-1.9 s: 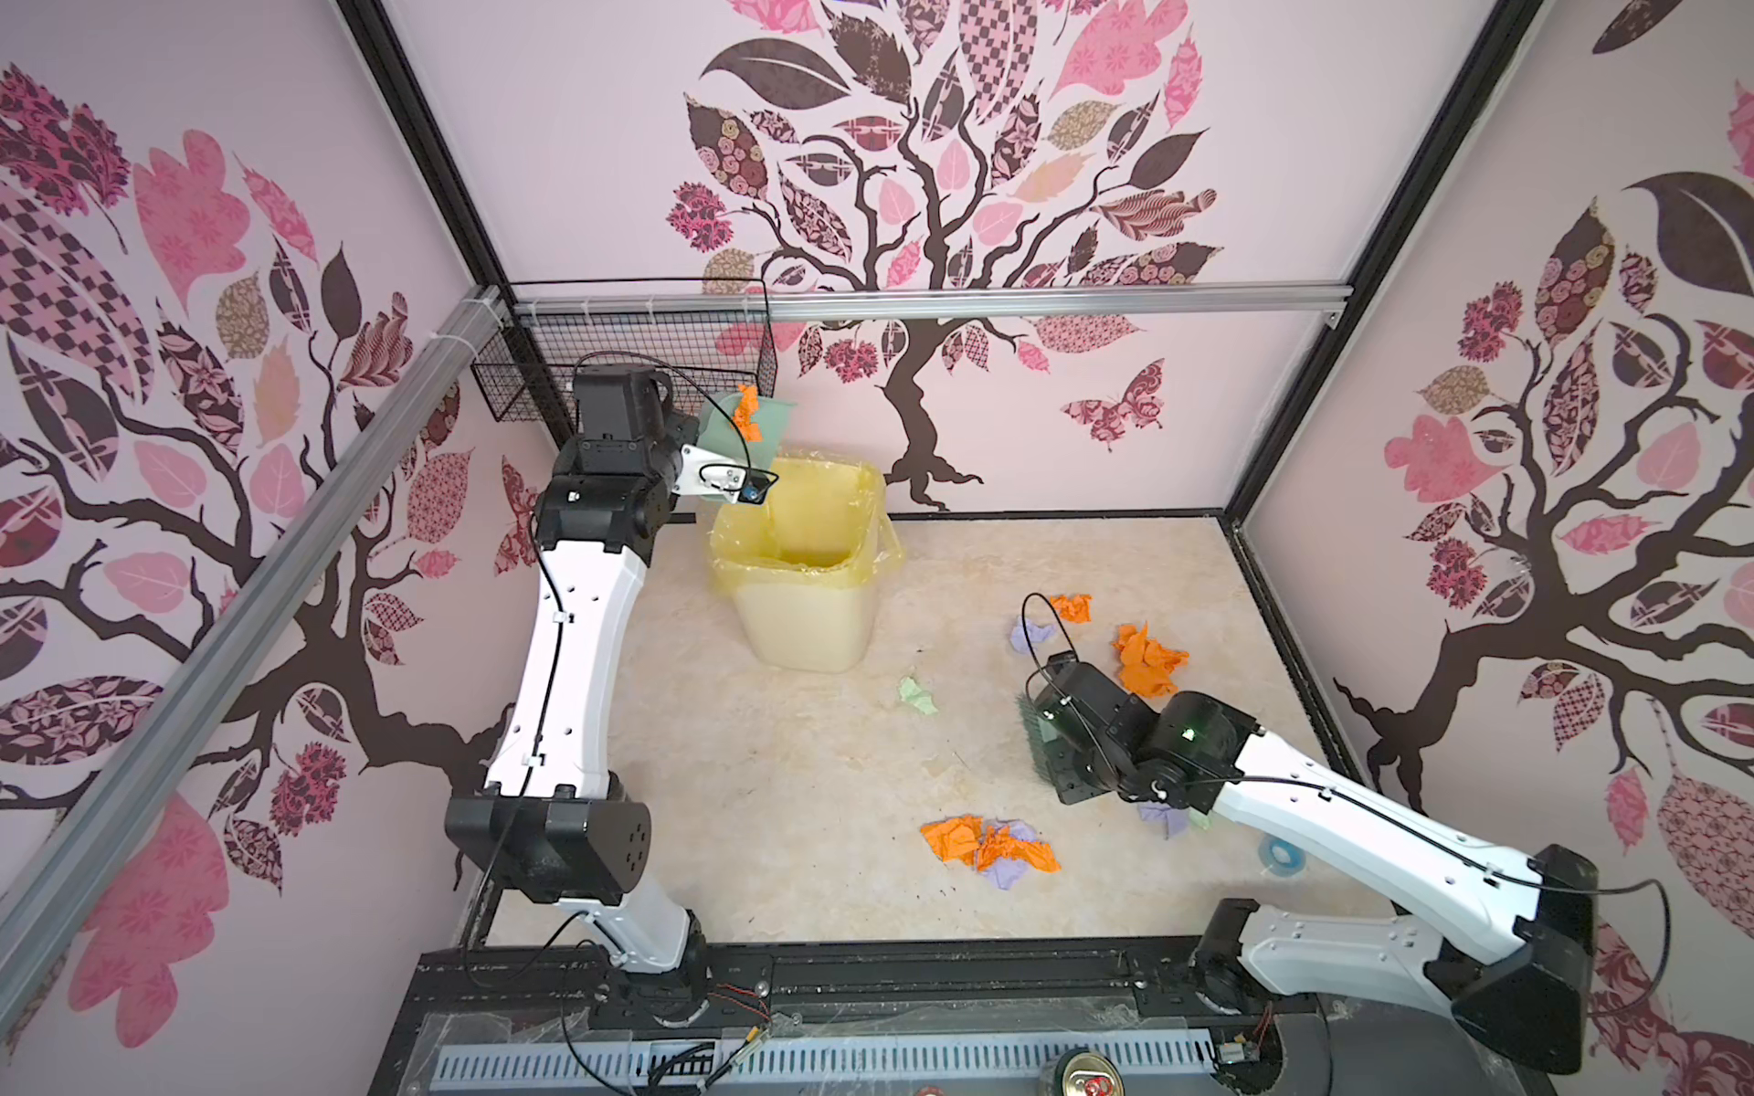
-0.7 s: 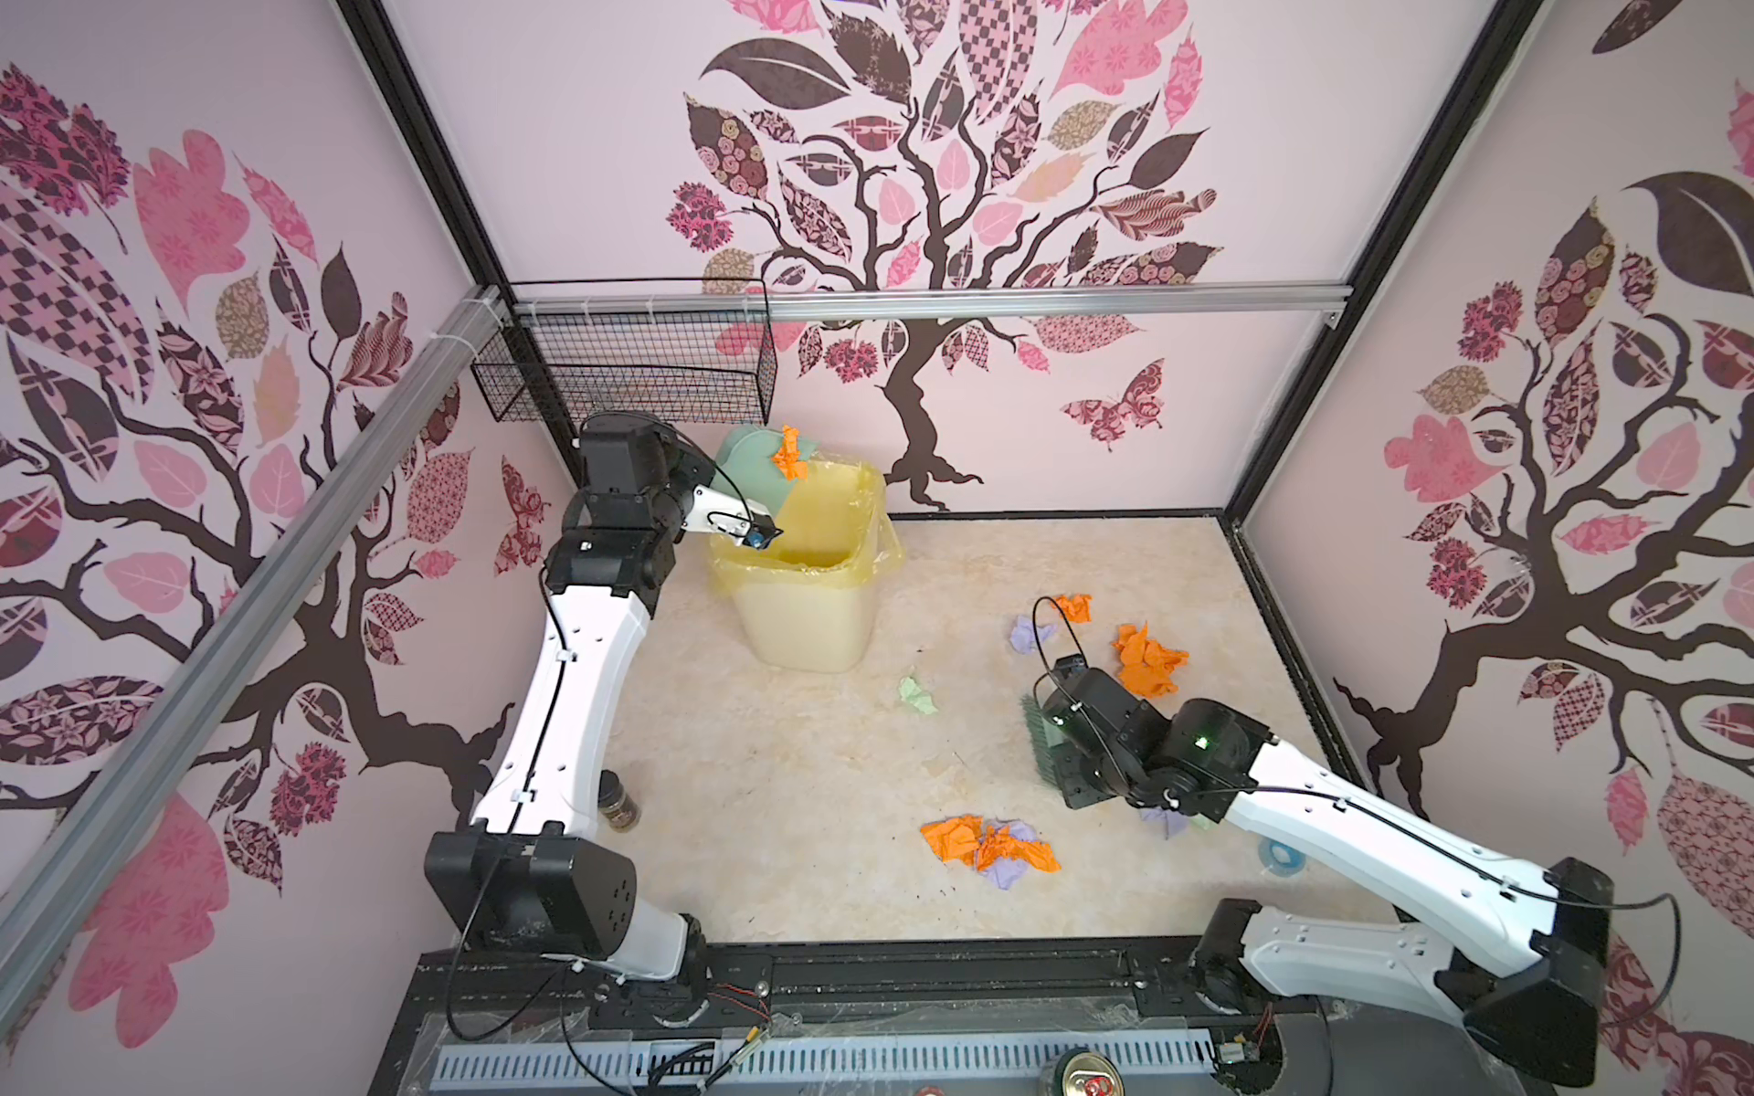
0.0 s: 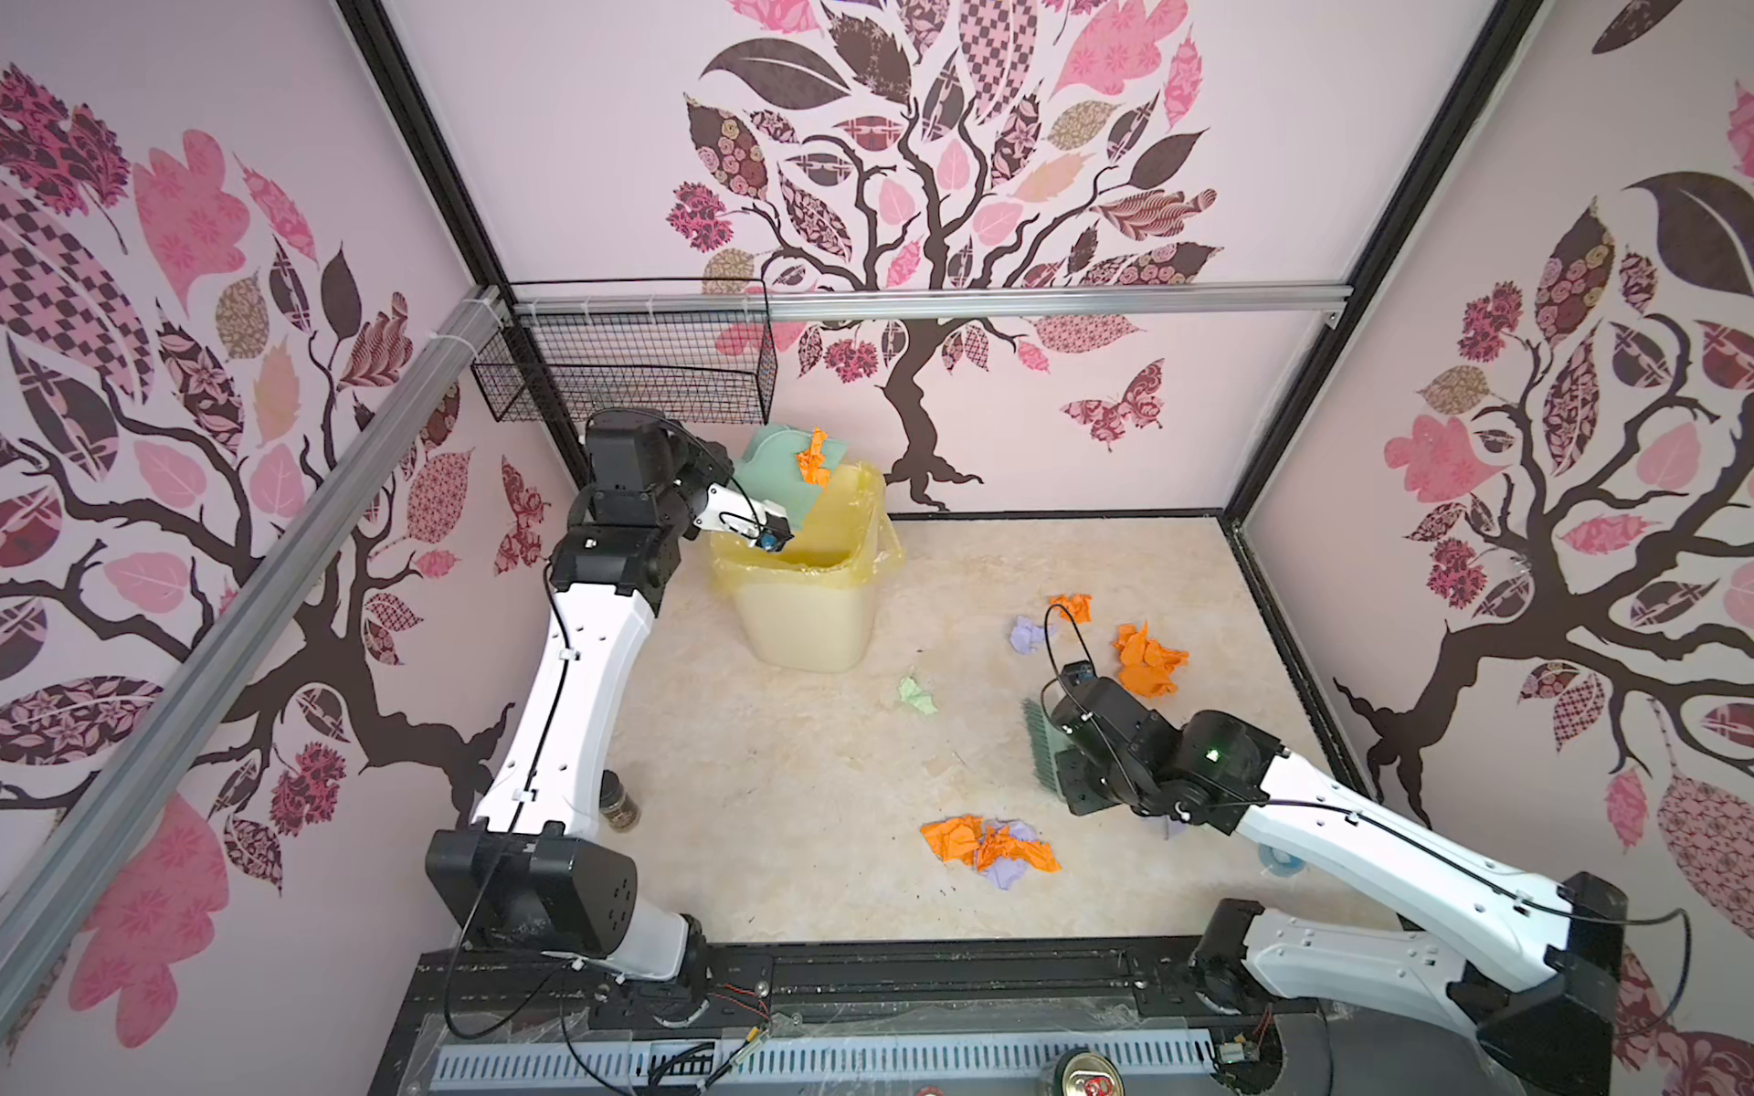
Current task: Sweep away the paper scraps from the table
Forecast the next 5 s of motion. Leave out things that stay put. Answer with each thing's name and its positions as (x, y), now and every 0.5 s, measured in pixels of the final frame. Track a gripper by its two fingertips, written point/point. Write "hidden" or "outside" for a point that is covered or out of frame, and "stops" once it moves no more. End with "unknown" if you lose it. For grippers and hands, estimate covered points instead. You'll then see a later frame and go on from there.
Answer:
green dustpan: (773, 474) (759, 490) (745, 507) (772, 548) (800, 597) (833, 762) (824, 772) stops
orange paper scrap: (814, 458) (817, 508) (819, 559) hidden hidden hidden hidden hidden hidden hidden hidden
purple paper scrap: (1028, 633) (1028, 633) (1028, 633) (1028, 633) (1028, 633) (1028, 633) (1028, 633) (1028, 633) (1028, 633) hidden (981, 723)
robot's left gripper: (715, 446)/(708, 463) (704, 448)/(697, 467) (672, 483)/(668, 503) (664, 435)/(668, 458) (705, 620)/(712, 644) (753, 778)/(757, 798) (747, 784)/(751, 802) stops
robot's right gripper: (1069, 767)/(1075, 765) (1070, 770)/(1075, 768) (1058, 759)/(1063, 757) (1055, 755)/(1060, 753) (1052, 750)/(1058, 748) (1047, 755)/(1052, 753) (1060, 684)/(1066, 682) (1089, 552)/(1093, 548) (1079, 587)/(1082, 583) (1050, 643)/(1052, 638) (1033, 718)/(1035, 713)

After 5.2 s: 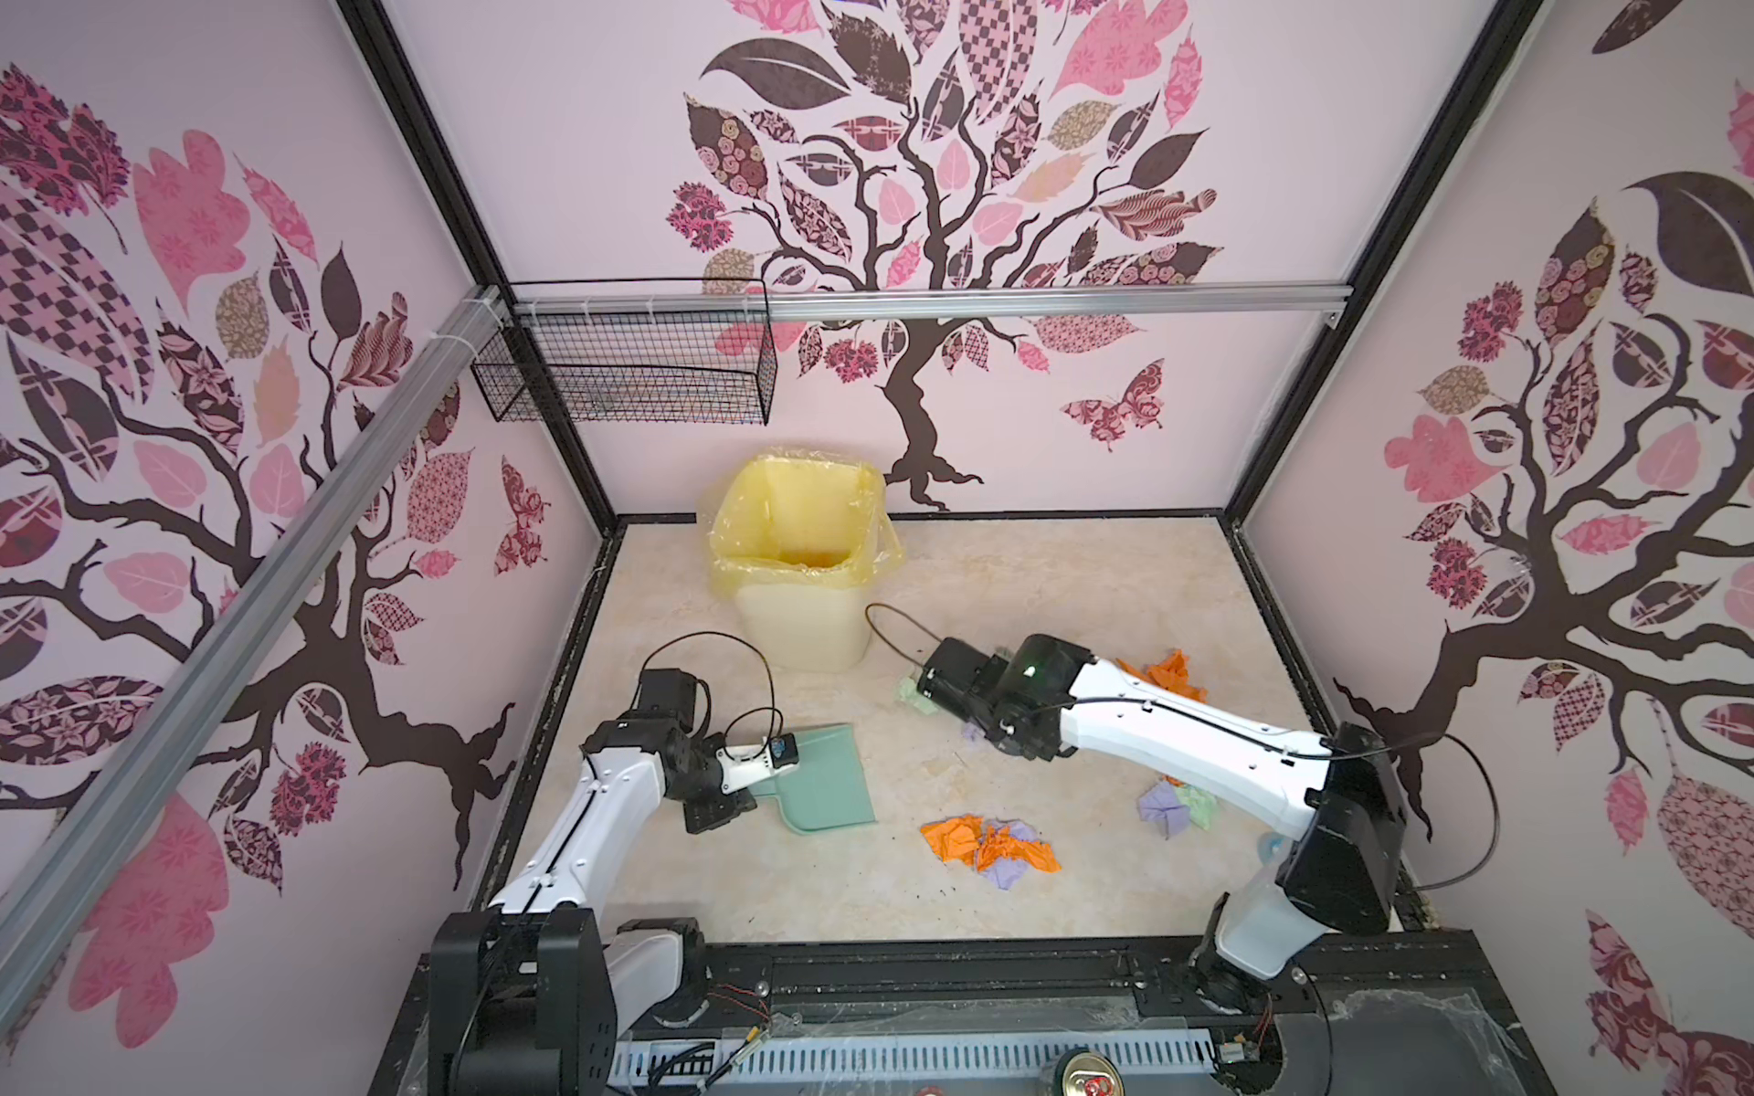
green dustpan: (817, 778) (819, 764) (819, 764) (819, 764) (818, 766) (817, 769) (817, 775) (833, 778) (840, 787) (859, 812) (877, 812)
green hand brush: hidden hidden hidden hidden hidden (948, 684) (976, 734) (1019, 668) (1071, 726) (1074, 761) (1052, 767)
green paper scrap: (915, 693) (915, 693) (915, 693) hidden hidden hidden hidden (940, 753) stops
purple paper scrap: (981, 723) (981, 723) (981, 723) hidden hidden hidden hidden hidden (968, 746) (965, 752) (950, 753)
small orange paper scrap: hidden (1020, 729) (1020, 729) (999, 754) (989, 766) (989, 764) hidden (992, 775) (997, 771) (995, 777) (976, 776)
large orange paper scrap: (1159, 680) (1157, 696) (1125, 719) (1078, 756) (1058, 774) (1058, 775) hidden hidden (1055, 782) (1048, 788) (1020, 794)
robot's left gripper: (747, 786)/(750, 804) (747, 775)/(751, 793) (747, 774)/(750, 792) (749, 774)/(752, 792) (749, 775)/(752, 793) (745, 777)/(749, 796) (746, 782)/(750, 800) (764, 783)/(767, 801) (770, 783)/(772, 802) (789, 813)/(790, 832) (805, 807)/(807, 825)
robot's right gripper: (1042, 692)/(1045, 687) (1179, 648)/(1183, 645) (1122, 692)/(1126, 688) (1039, 726)/(1042, 721) (992, 680)/(993, 675) (929, 681)/(928, 675) (965, 734)/(964, 729) (1027, 691)/(1030, 685) (1103, 718)/(1108, 716) (1083, 756)/(1088, 753) (1025, 764)/(1030, 761)

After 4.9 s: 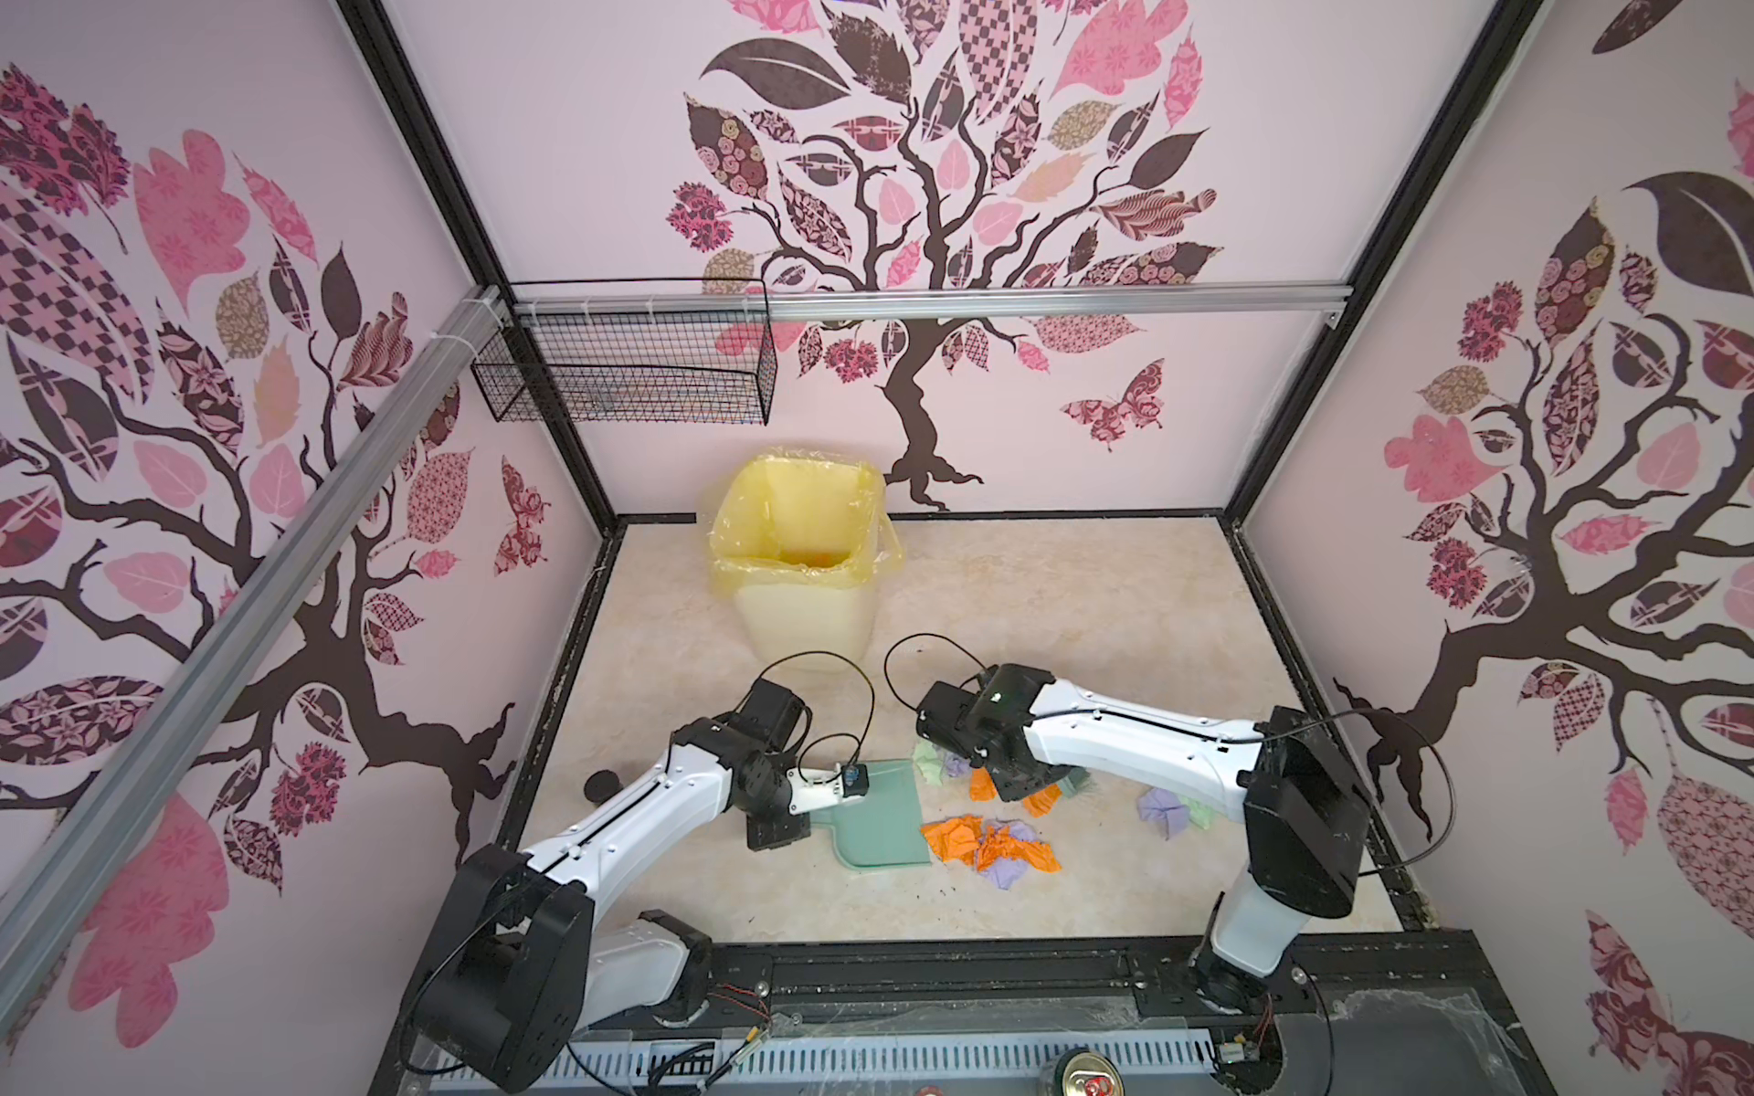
green dustpan: (874, 814) (889, 805) (901, 797) (899, 795) (877, 810) (869, 836) (875, 846) (884, 851) (890, 848) (897, 832) (905, 813)
green hand brush: (1052, 767) hidden hidden hidden (1099, 825) (1101, 858) (1071, 872) (1002, 852) (947, 842) hidden hidden
green paper scrap: (929, 759) hidden hidden (861, 748) stops
purple paper scrap: (956, 759) (923, 728) (893, 701) stops
small orange paper scrap: (984, 781) (944, 756) (910, 733) (912, 725) (913, 723) (913, 723) (913, 723) (913, 723) hidden hidden hidden
large orange paper scrap: (1030, 795) (981, 790) (935, 784) (919, 768) (885, 782) (879, 808) (884, 820) (894, 824) (892, 818) (897, 805) (905, 790)
long orange paper scrap: (987, 844) (997, 856) (1006, 866) (1008, 866) (1006, 866) (995, 868) (981, 875) (921, 879) (894, 875) (899, 860) (908, 842)
purple paper scrap: (1009, 852) (1022, 867) (1033, 880) (1033, 880) (1033, 880) (1031, 882) (1026, 891) (975, 884) (933, 878) (936, 860) (947, 840)
robot's left gripper: (801, 813)/(802, 832) (825, 797)/(827, 815) (837, 789)/(840, 807) (837, 789)/(839, 807) (800, 804)/(801, 823) (794, 829)/(793, 849) (802, 836)/(801, 855) (810, 839)/(808, 858) (818, 836)/(817, 855) (827, 821)/(829, 839) (834, 812)/(836, 830)
robot's right gripper: (1041, 763)/(1047, 760) (988, 772)/(993, 769) (962, 778)/(967, 776) (1009, 758)/(1015, 755) (1093, 809)/(1099, 807) (1095, 849)/(1102, 847) (1059, 862)/(1065, 861) (992, 839)/(998, 837) (944, 830)/(951, 828) (946, 825)/(952, 824) (992, 787)/(999, 786)

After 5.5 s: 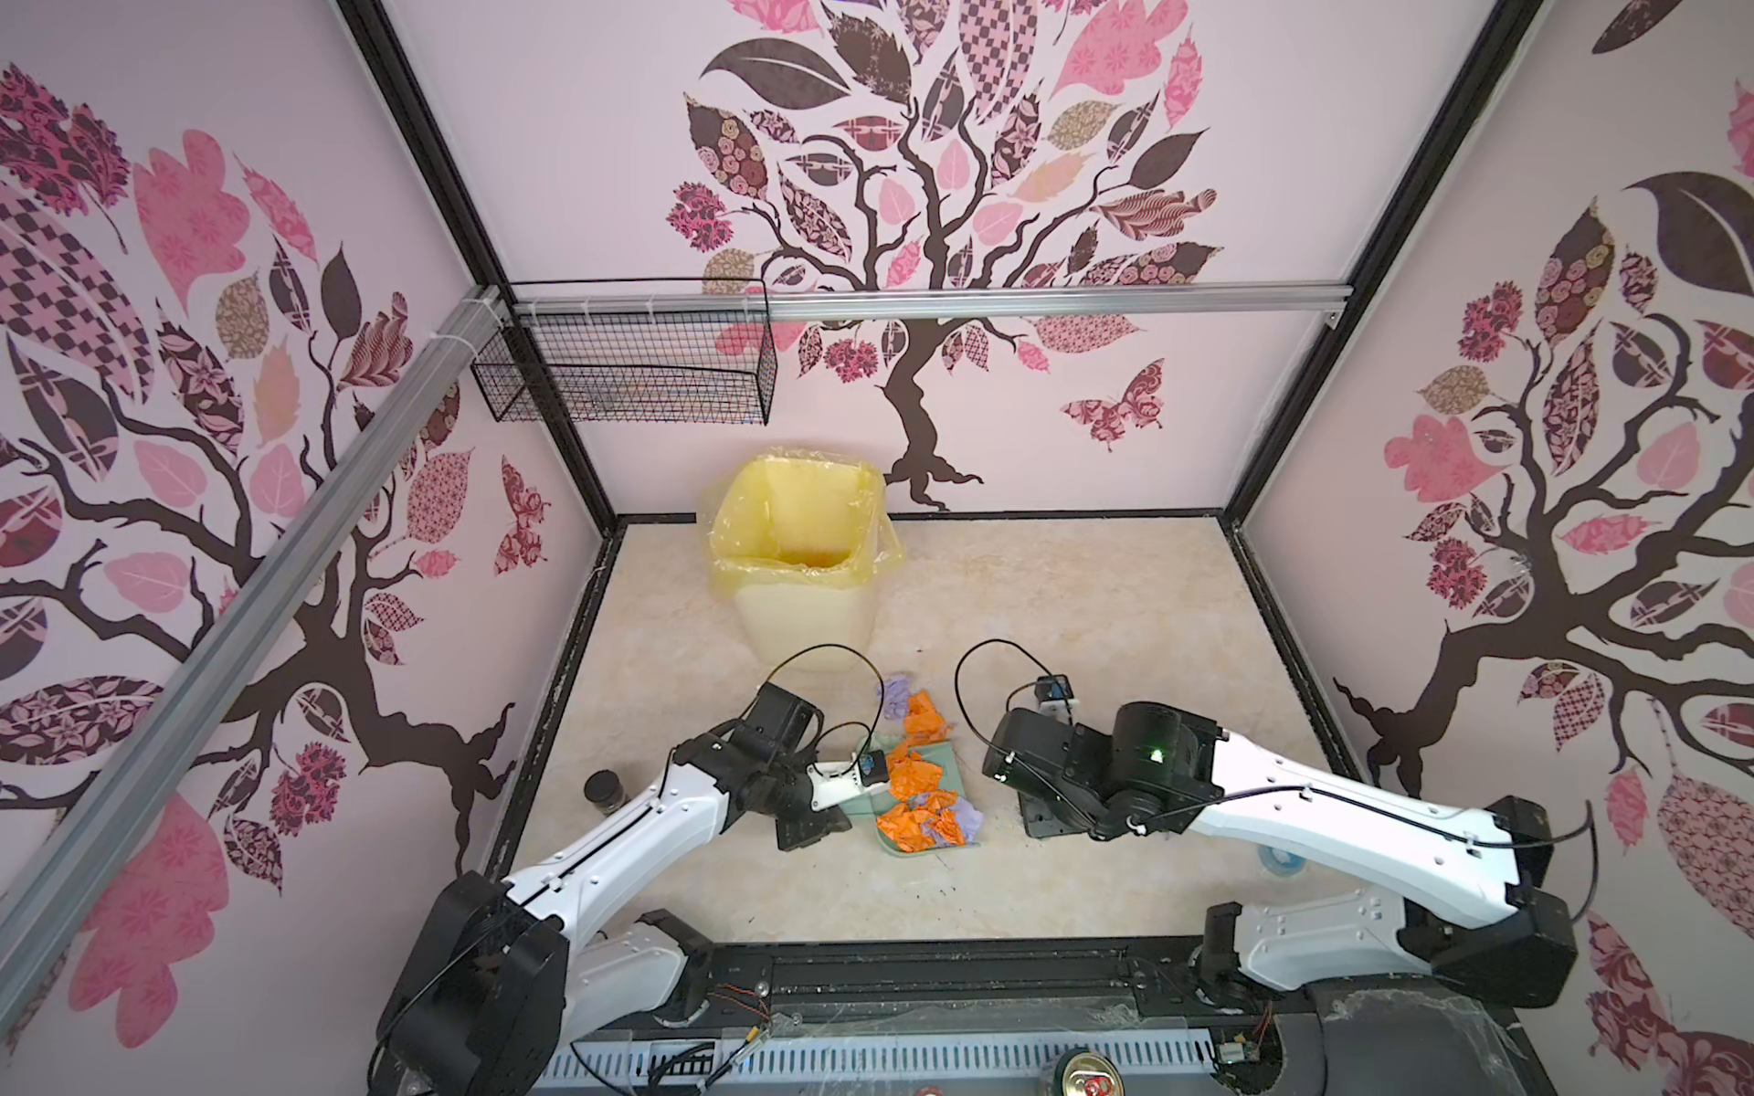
green dustpan: (913, 795) (907, 738) (892, 675) (843, 568) (799, 504) (765, 489) (750, 468) (749, 462) (724, 438) (764, 595) (783, 662)
green hand brush: hidden hidden hidden hidden (1046, 798) (1047, 802) (1042, 800) (1042, 800) (1015, 765) (952, 690) (912, 693)
long orange paper scrap: (918, 825) (913, 767) (897, 701) (847, 588) (804, 521) (773, 510) (778, 508) (813, 548) hidden hidden hidden
purple paper scrap: (959, 819) (959, 761) (946, 693) (894, 580) (849, 515) (812, 506) (795, 484) hidden hidden hidden hidden
robot's left gripper: (843, 806)/(845, 825) (837, 751)/(841, 771) (813, 686)/(817, 705) (754, 572)/(760, 589) (720, 522)/(727, 538) (679, 488)/(685, 506) (667, 465)/(669, 485) (670, 453)/(670, 472) (641, 433)/(647, 455) (673, 629)/(681, 650) (701, 696)/(709, 717)
robot's right gripper: (1043, 796)/(1050, 795) (1070, 794)/(1076, 794) (1061, 792)/(1067, 792) (1057, 791)/(1063, 790) (1054, 796)/(1060, 795) (1059, 803)/(1065, 802) (1055, 802)/(1061, 802) (1054, 802)/(1060, 801) (1041, 787)/(1047, 787) (956, 698)/(961, 699) (911, 685)/(914, 687)

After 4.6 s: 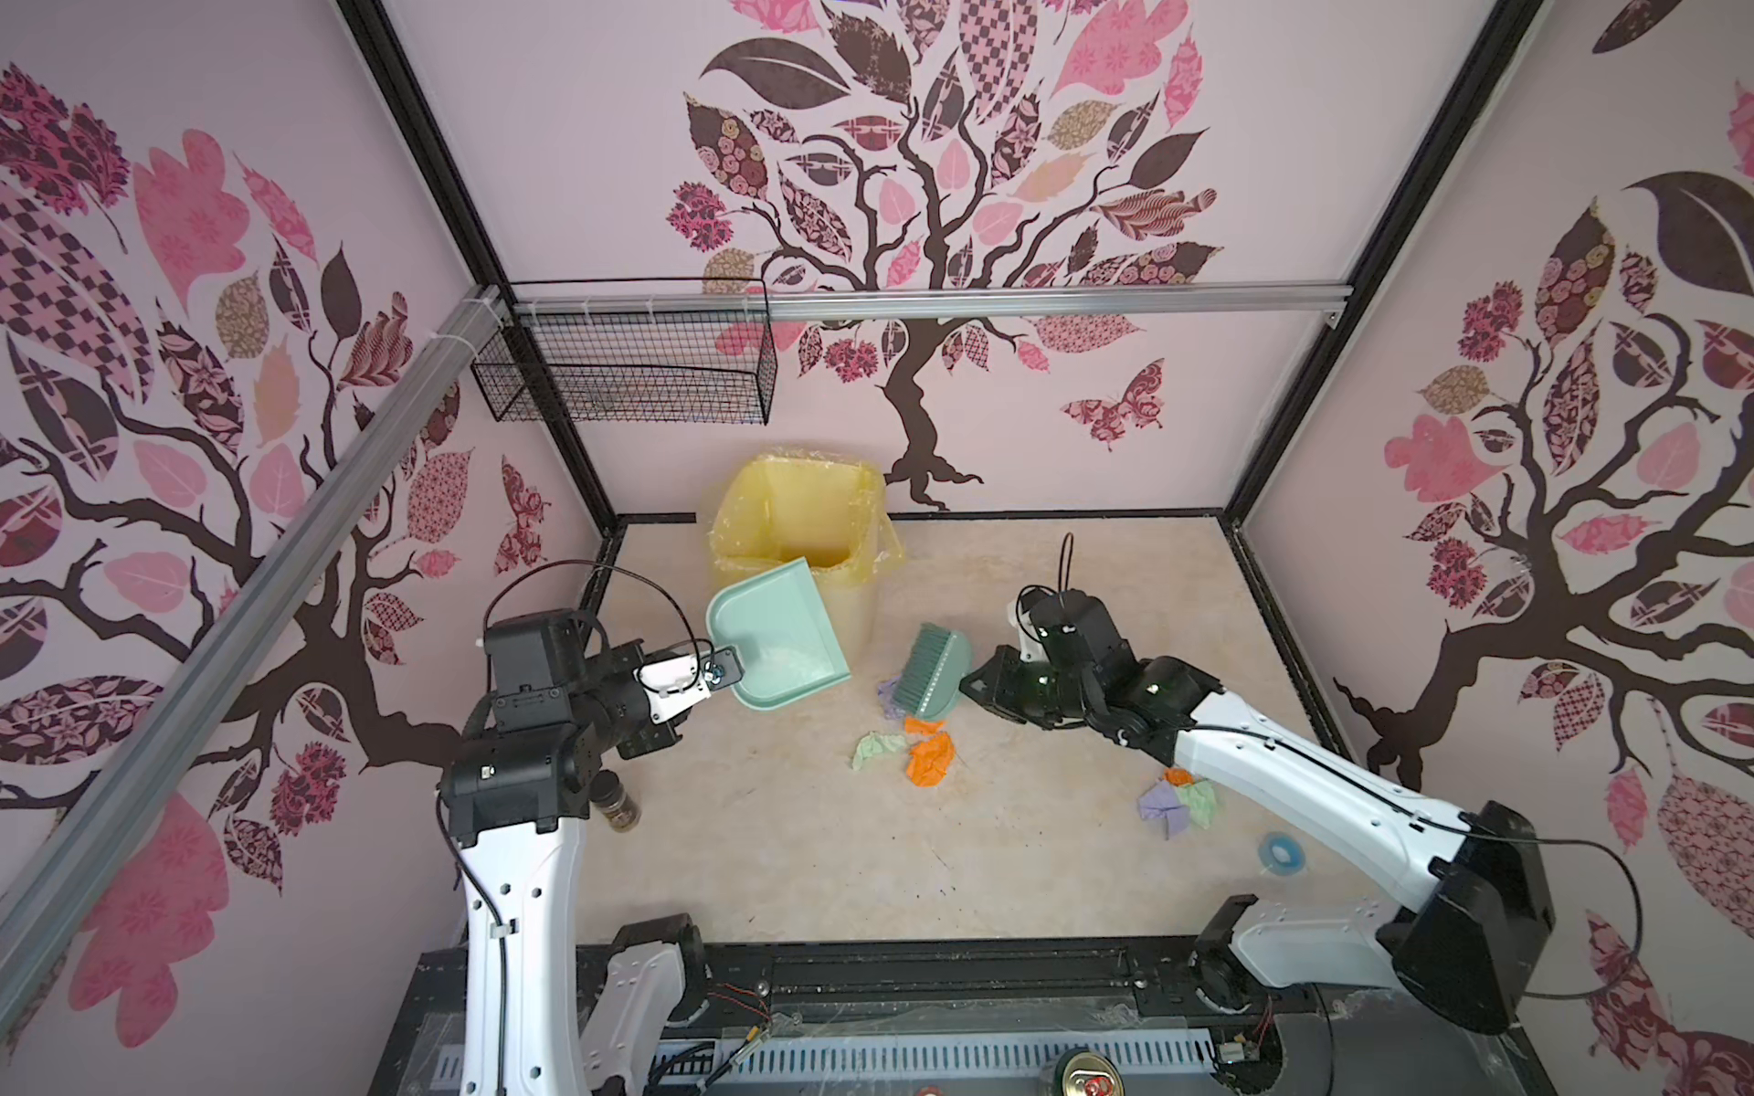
green dustpan: (776, 636) (785, 669) (794, 688) (802, 697) (808, 707) (812, 717) (815, 728) (820, 735) (824, 746) (835, 784) (846, 838)
green hand brush: (937, 674) (906, 698) (937, 702) (1009, 694) (1104, 669) (1209, 729) (1214, 753) (1214, 797) (1158, 804) (1074, 781) (1094, 766)
green paper scrap: (877, 748) (877, 748) (906, 766) (956, 796) (995, 819) (995, 819) (995, 819) (995, 819) (989, 821) (964, 831) (962, 836)
purple paper scrap: (893, 696) hidden hidden hidden (1009, 770) (1009, 770) (1009, 770) (1009, 770) (1002, 768) (975, 761) (973, 759)
small orange paper scrap: (924, 729) (924, 729) (954, 743) (1006, 767) (1047, 786) (1047, 786) (1047, 786) (1047, 786) (1039, 788) (1003, 795) (1003, 795)
large orange paper scrap: (929, 759) (929, 759) (954, 776) (997, 805) (1030, 827) (1030, 827) (1030, 827) (1030, 827) (1025, 831) (1000, 847) (995, 849)
purple paper scrap: (1162, 806) (1162, 806) (1162, 806) (1162, 806) (1162, 806) (1162, 806) (1162, 806) (1155, 808) (1112, 815) (1047, 811) (1044, 808)
tiny orange paper scrap: (1179, 775) (1179, 775) (1179, 775) (1179, 775) (1179, 775) (1179, 775) (1179, 775) hidden hidden hidden (1030, 754)
green paper scrap: (1198, 803) (1198, 803) (1198, 803) (1198, 803) (1198, 803) (1198, 803) (1198, 803) (1190, 806) (1159, 817) hidden (1028, 781)
robot's left gripper: (685, 660)/(693, 681) (703, 700)/(711, 720) (712, 725)/(720, 745) (724, 731)/(731, 750) (731, 735)/(738, 754) (732, 746)/(739, 765) (736, 755)/(743, 775) (741, 760)/(747, 779) (744, 766)/(750, 786) (758, 804)/(761, 824) (767, 848)/(767, 869)
robot's right gripper: (958, 685)/(962, 687) (907, 689)/(911, 691) (943, 737)/(947, 740) (1024, 789)/(1028, 791) (1119, 682)/(1124, 684) (1200, 720)/(1207, 719) (1196, 734)/(1202, 734) (1194, 785)/(1200, 785) (1131, 796)/(1136, 796) (1053, 774)/(1059, 773) (1096, 757)/(1102, 756)

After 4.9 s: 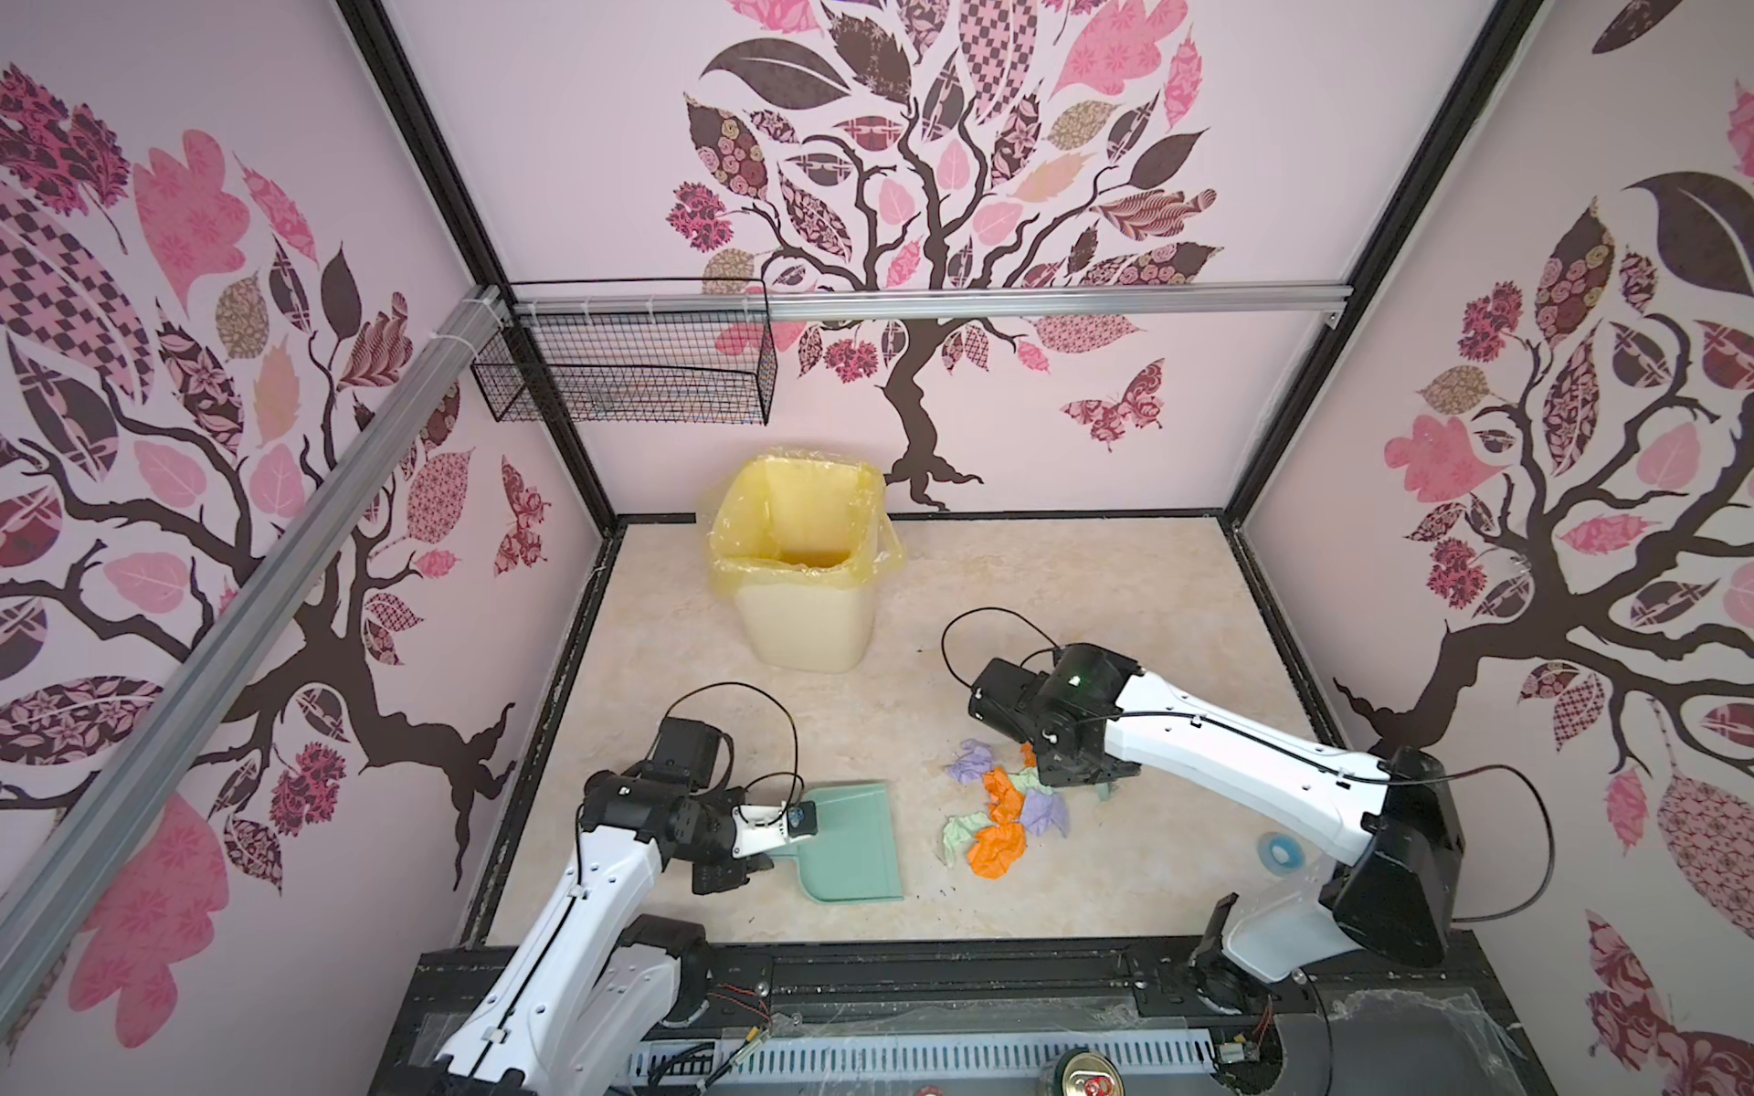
green dustpan: (844, 838) (861, 834) (882, 823) (909, 810) (916, 805) (917, 796) (903, 780) (914, 764) (924, 756) (932, 750) (932, 743)
green hand brush: (1093, 764) (1101, 774) (1066, 783) hidden hidden hidden (1049, 729) (1001, 734) (956, 751) hidden hidden
green paper scrap: (962, 836) (962, 836) (952, 840) (908, 834) (896, 824) (895, 815) (881, 796) (892, 783) (891, 775) (893, 767) (891, 759)
purple paper scrap: (973, 759) (973, 759) (968, 759) hidden hidden (951, 726) (951, 723) (951, 723) hidden (929, 720) (932, 715)
small orange paper scrap: (1003, 795) (1003, 795) (991, 795) (942, 816) (915, 816) (914, 807) (900, 788) (911, 775) stops
purple paper scrap: (1044, 808) (1044, 808) (1032, 813) (969, 821) (938, 824) (939, 815) (924, 796) (933, 783) (926, 778) stops
tiny orange paper scrap: (1030, 753) (1030, 756) hidden hidden hidden (984, 764) (984, 764) (984, 764) (962, 781) stops
green paper scrap: (1028, 781) (1028, 781) hidden hidden (929, 786) (933, 774) (916, 755) (925, 742) hidden hidden (948, 734)
robot's left gripper: (766, 844)/(766, 864) (786, 836)/(786, 856) (810, 821)/(811, 840) (837, 806)/(838, 825) (844, 800)/(846, 819) (845, 791)/(846, 809) (827, 782)/(830, 800) (841, 766)/(844, 783) (849, 758)/(852, 775) (863, 755)/(867, 772) (859, 749)/(863, 766)
robot's right gripper: (1090, 757)/(1096, 756) (1098, 770)/(1104, 769) (1050, 778)/(1056, 777) (991, 783)/(997, 782) (970, 779)/(976, 778) (1039, 757)/(1046, 755) (1041, 720)/(1046, 718) (993, 723)/(998, 721) (959, 748)/(964, 745) (966, 729)/(971, 727) (1029, 715)/(1035, 714)

